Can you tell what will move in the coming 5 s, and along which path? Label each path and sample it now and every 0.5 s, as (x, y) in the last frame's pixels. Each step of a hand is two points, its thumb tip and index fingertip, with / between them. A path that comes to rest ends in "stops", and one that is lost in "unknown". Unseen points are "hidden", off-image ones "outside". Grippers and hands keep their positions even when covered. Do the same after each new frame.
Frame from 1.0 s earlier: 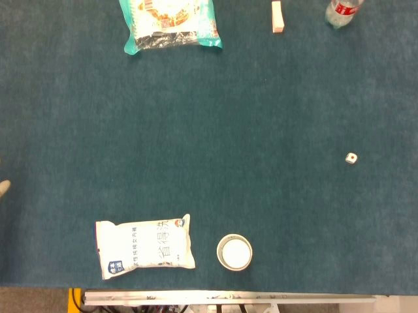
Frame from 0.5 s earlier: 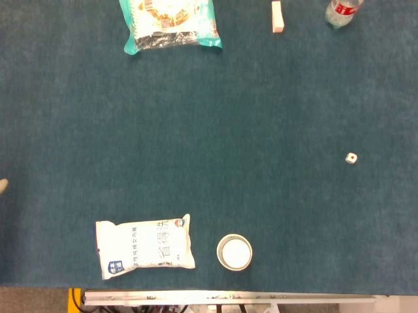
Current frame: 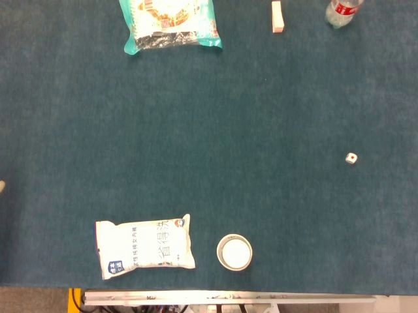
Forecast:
left robot hand: (3, 183)/(0, 162) (14, 185)/(5, 166) (16, 182)/(7, 163) (19, 186)/(10, 166) (12, 185)/(2, 165) (8, 184)/(0, 164) (5, 183)/(0, 164) (3, 184)/(0, 164) (0, 185)/(0, 165) outside outside
right robot hand: outside outside outside outside (408, 165)/(393, 158) (399, 162)/(388, 161) (390, 163)/(381, 163) (382, 161)/(373, 161) (373, 162)/(364, 161) (365, 161)/(357, 160) (361, 158)/(352, 156)

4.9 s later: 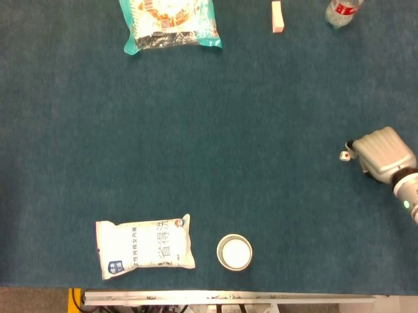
small white die: (345, 156) (341, 155) (336, 155) (335, 155) (332, 156) (328, 157) (327, 158) (327, 158) (327, 158) (329, 161) (331, 165)
right robot hand: (362, 158)/(353, 156) (355, 155)/(347, 154) (349, 156)/(340, 153) (355, 157)/(347, 155) (349, 157)/(341, 155) (344, 156)/(335, 154) (340, 152)/(331, 148) (334, 152)/(326, 148) (333, 155)/(325, 152) (337, 160)/(328, 157) (345, 159)/(335, 155)

